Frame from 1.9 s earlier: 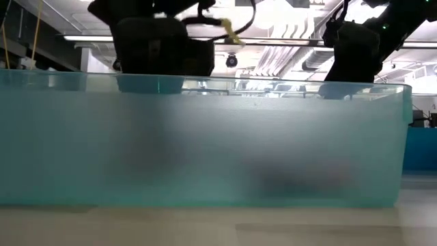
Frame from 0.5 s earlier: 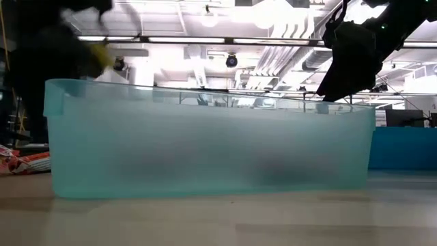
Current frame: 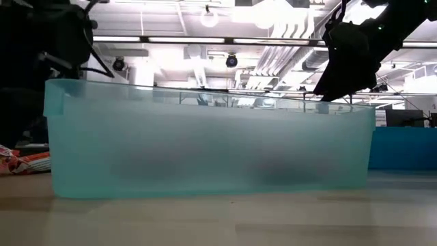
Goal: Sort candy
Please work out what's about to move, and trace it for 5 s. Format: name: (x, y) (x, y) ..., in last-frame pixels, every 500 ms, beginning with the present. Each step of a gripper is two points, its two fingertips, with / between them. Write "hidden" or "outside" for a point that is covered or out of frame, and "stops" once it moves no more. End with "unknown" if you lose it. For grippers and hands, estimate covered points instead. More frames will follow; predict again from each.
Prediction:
orange candy packet: (5, 154) (9, 147) (70, 105) (155, 58) (189, 43) (180, 45) (157, 108) (151, 156) (151, 166) (153, 168) (153, 169)
robot's left gripper: outside/(3, 153) outside (80, 114)/(80, 114) (168, 47)/(168, 47) (212, 39)/(212, 39) (207, 35)/(207, 35) (185, 94)/(185, 94) (183, 146)/(183, 146) (186, 163)/(189, 161) (180, 80)/(190, 69) (175, 32)/(185, 20)
robot's right gripper: (314, 94)/(322, 101) (314, 94)/(322, 101) (314, 94)/(322, 101) (314, 94)/(322, 102) (323, 98)/(328, 107) (332, 103)/(336, 112) (329, 88)/(339, 106) (332, 83)/(346, 103) (338, 79)/(349, 101) (329, 59)/(334, 86) (338, 126)/(338, 126)

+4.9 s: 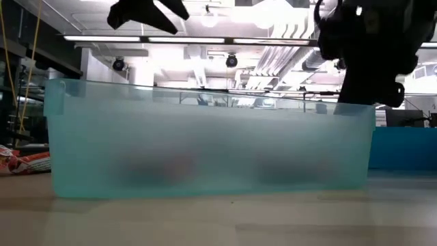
translucent teal bin: (208, 141) (206, 141) (182, 141) stops
orange candy packet: (154, 169) (151, 169) (133, 169) stops
robot's left gripper: (178, 31)/(187, 19) (173, 28)/(182, 14) (171, 30)/(180, 17) (122, 50)/(132, 40) outside outside outside outside outside outside outside
robot's right gripper: (337, 115)/(337, 116) (350, 148)/(350, 148) (371, 113)/(371, 113) (357, 45)/(357, 45) (355, 50)/(355, 50) (351, 55)/(351, 55) stops

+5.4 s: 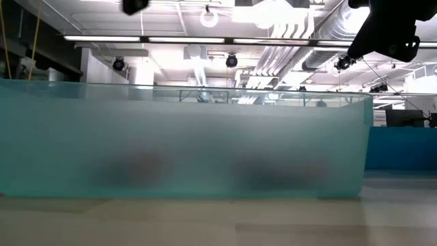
orange candy packet: hidden (242, 52) (228, 135) (227, 162) (229, 166) stops
robot's left gripper: outside (231, 45)/(231, 45) (207, 139)/(207, 139) (205, 149)/(206, 148) (190, 117)/(197, 107) (149, 46)/(161, 33) outside outside outside outside outside

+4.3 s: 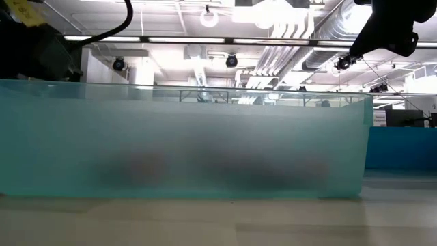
orange candy packet: hidden hidden hidden (133, 1) hidden (214, 80) (190, 141) (184, 159) (183, 162) stops
robot's left gripper: outside outside (1, 67)/(1, 67) outside outside (236, 19)/(236, 19) (215, 122)/(215, 122) (214, 130)/(214, 130) (219, 128)/(219, 128) (190, 101)/(197, 93) (89, 98)/(105, 88)

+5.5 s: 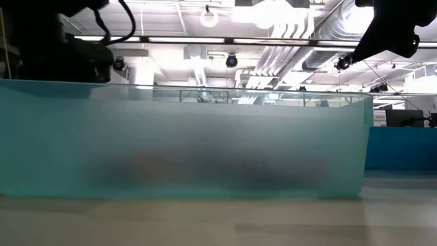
orange and white candy bar: hidden hidden hidden (132, 14) hidden hidden (224, 61) (194, 147) (187, 169) stops
robot's left gripper: (61, 143)/(82, 134) (67, 156)/(88, 149) (68, 154)/(70, 154) (138, 31)/(138, 31) outside outside (257, 20)/(257, 20) (235, 128)/(235, 128) (228, 141)/(229, 141) (198, 14)/(204, 1) outside
robot's right gripper: (355, 59)/(355, 59) (354, 59)/(354, 59) (354, 59)/(354, 59) (354, 59)/(354, 59) (353, 58)/(353, 58) (353, 58)/(353, 58) (353, 59)/(353, 59) (354, 59)/(354, 59) (354, 59)/(354, 59) (346, 47)/(346, 47) outside

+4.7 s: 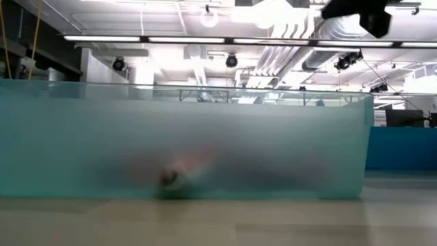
robot's left gripper: outside outside outside (145, 1)/(145, 1) (124, 28)/(124, 28) (120, 27)/(120, 27) (121, 41)/(121, 41) (121, 46)/(121, 46) stops
robot's right gripper: (326, 19)/(326, 21) outside outside outside outside (336, 19)/(336, 21) (355, 14)/(355, 15) (362, 10)/(362, 10) (353, 29)/(353, 29) (346, 55)/(346, 55) (345, 64)/(345, 64)

